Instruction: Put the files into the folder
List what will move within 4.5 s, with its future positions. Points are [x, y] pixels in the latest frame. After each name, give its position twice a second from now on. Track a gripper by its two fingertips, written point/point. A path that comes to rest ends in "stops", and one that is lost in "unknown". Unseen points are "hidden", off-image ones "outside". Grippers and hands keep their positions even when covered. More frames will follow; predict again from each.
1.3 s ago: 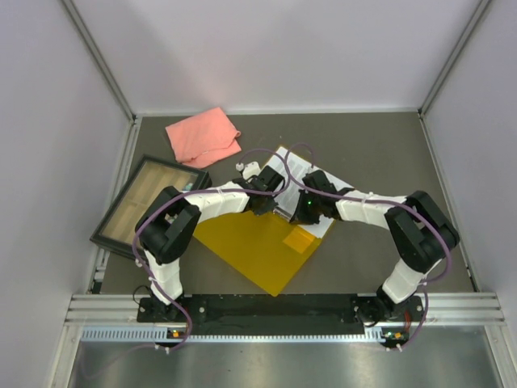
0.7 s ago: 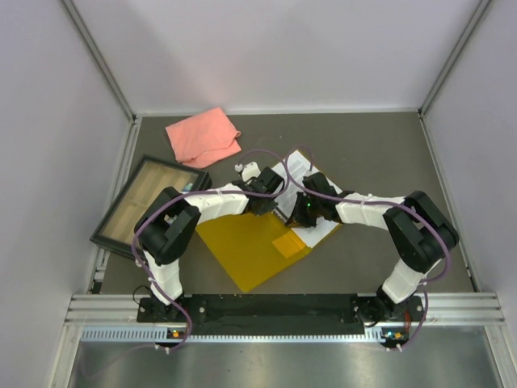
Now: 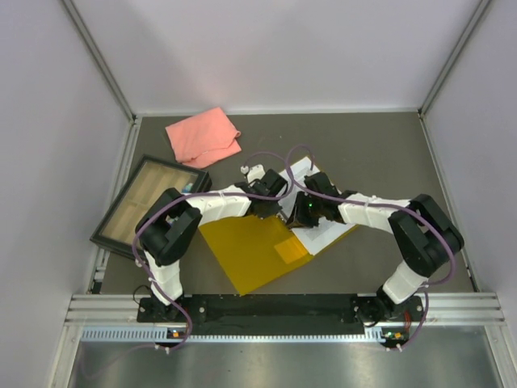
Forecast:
yellow folder: [275, 220] [276, 221] [277, 222] [277, 222] [278, 221] [292, 212] [324, 191] [336, 189] [342, 192] [338, 191]
white printed sheets: [312, 205] [314, 208] [314, 209] [314, 209] [315, 209] [323, 205] [338, 198] hidden hidden hidden
robot's left gripper: [274, 213]/[274, 213] [269, 216]/[277, 214] [248, 197]/[268, 192] [182, 207]/[205, 198] [177, 216]/[200, 207] [184, 218]/[207, 209] [190, 218]/[213, 210] [196, 220]/[219, 213] [199, 223]/[222, 216] [203, 220]/[227, 213]
robot's right gripper: [287, 224]/[291, 225] [290, 219]/[298, 221] [290, 238]/[313, 229] [270, 301]/[284, 272] [246, 283]/[255, 267] [269, 255]/[270, 255] [306, 217]/[306, 217] [352, 212]/[352, 212] [354, 225]/[371, 237] [358, 208]/[382, 223]

